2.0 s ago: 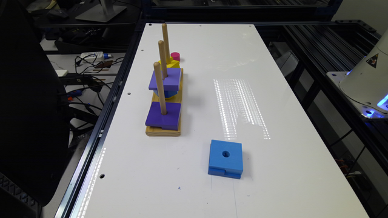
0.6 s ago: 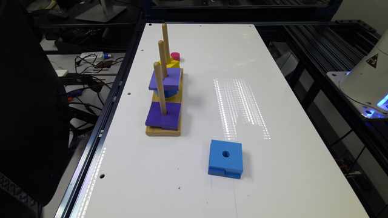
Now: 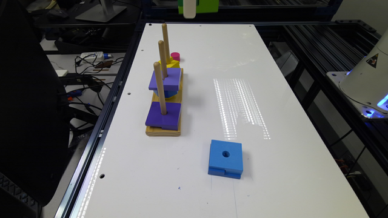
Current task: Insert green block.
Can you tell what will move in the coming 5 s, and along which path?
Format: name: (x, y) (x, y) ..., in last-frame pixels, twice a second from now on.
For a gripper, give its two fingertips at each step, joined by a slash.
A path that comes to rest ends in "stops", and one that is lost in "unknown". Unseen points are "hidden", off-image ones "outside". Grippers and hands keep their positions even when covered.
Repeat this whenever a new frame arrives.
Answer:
green block: (198, 0) (187, 22) (177, 41) (170, 53) (165, 58) stops
white robot gripper: (190, 17)/(191, 2) (179, 41)/(181, 25) (169, 61)/(173, 42) (162, 73)/(167, 54) (158, 78)/(164, 59) stops

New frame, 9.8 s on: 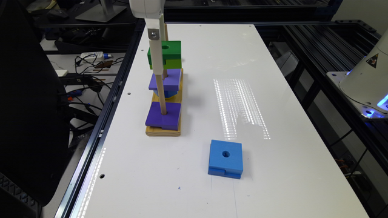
green block: (164, 55) (164, 54) (162, 55) (159, 56) (159, 56) (156, 56) (152, 59) (152, 59) (152, 59) (153, 61) (154, 64)
white robot gripper: (158, 73)/(164, 54) (158, 73)/(163, 54) (156, 73)/(161, 54) (152, 74)/(158, 55) (152, 74)/(158, 55) (149, 74)/(156, 55) (145, 76)/(153, 58) (145, 76)/(153, 58) (145, 77)/(153, 58) (146, 79)/(153, 60) (146, 82)/(154, 63)

